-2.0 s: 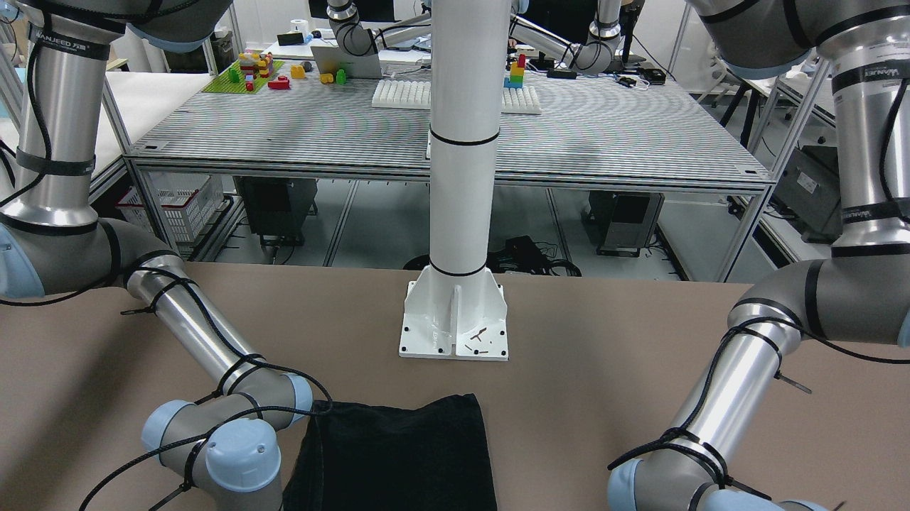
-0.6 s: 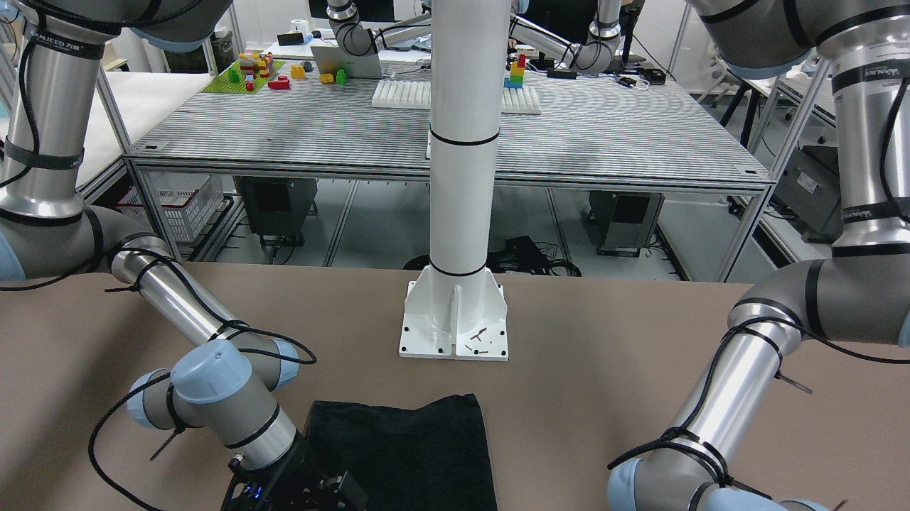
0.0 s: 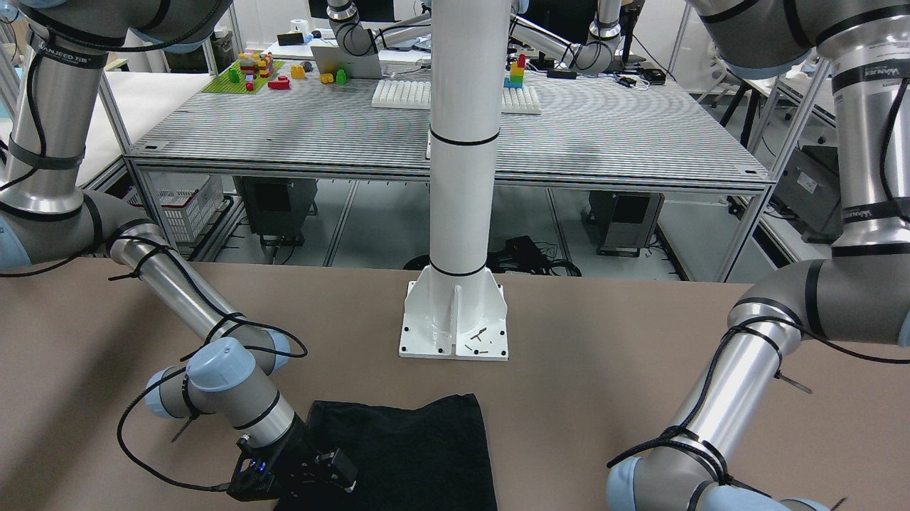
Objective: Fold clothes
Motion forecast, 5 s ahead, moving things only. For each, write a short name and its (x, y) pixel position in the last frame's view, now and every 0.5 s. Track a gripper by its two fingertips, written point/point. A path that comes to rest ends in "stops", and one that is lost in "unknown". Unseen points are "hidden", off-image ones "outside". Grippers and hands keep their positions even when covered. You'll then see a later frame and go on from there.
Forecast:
black shirt: (395, 457) (395, 457) (395, 457) (395, 457) (395, 457) (402, 459) (412, 462) (422, 465) stops
left gripper: (316, 500)/(350, 490) (311, 481)/(344, 474) (307, 462)/(339, 459) (305, 444)/(336, 444) (317, 435)/(347, 434) (333, 434)/(357, 433) (350, 435)/(367, 434) (368, 437)/(377, 435) stops

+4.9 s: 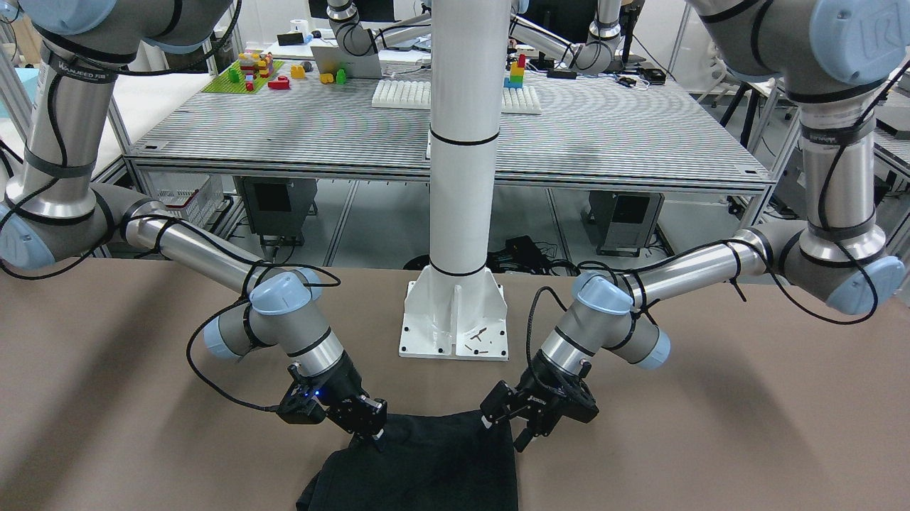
black shirt: (422, 466) (420, 466) (418, 467) (416, 468) (414, 468) (409, 464) (397, 448) (390, 430) (381, 441) (370, 470) (363, 486)
left gripper: (374, 439)/(381, 437) (372, 445)/(379, 443) (371, 450)/(377, 449) (371, 450)/(377, 449) (371, 450)/(377, 449) (368, 439)/(374, 437) (356, 394)/(362, 391) (355, 354)/(361, 351) (343, 380)/(349, 377) (324, 440)/(330, 437) (305, 478)/(316, 476)
right gripper: (486, 426)/(519, 449) (486, 416)/(519, 435) (485, 408)/(518, 423) (482, 410)/(505, 420) (480, 412)/(493, 418) (479, 408)/(484, 411) (483, 387)/(488, 391) (477, 353)/(483, 358) (466, 382)/(472, 387) (453, 447)/(460, 451) outside

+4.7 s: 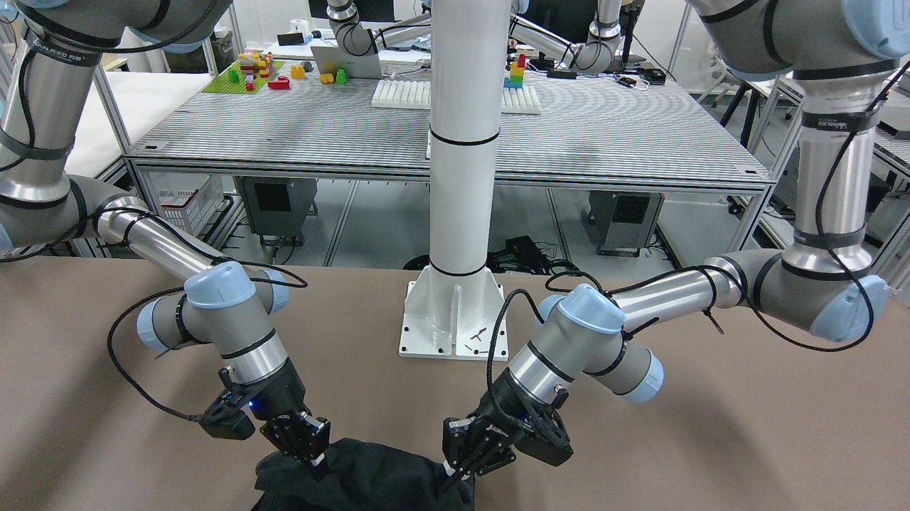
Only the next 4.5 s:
left gripper: (314, 470)/(321, 467) (296, 486)/(312, 484) (278, 501)/(302, 501) (267, 510)/(296, 510) outside outside outside outside outside outside

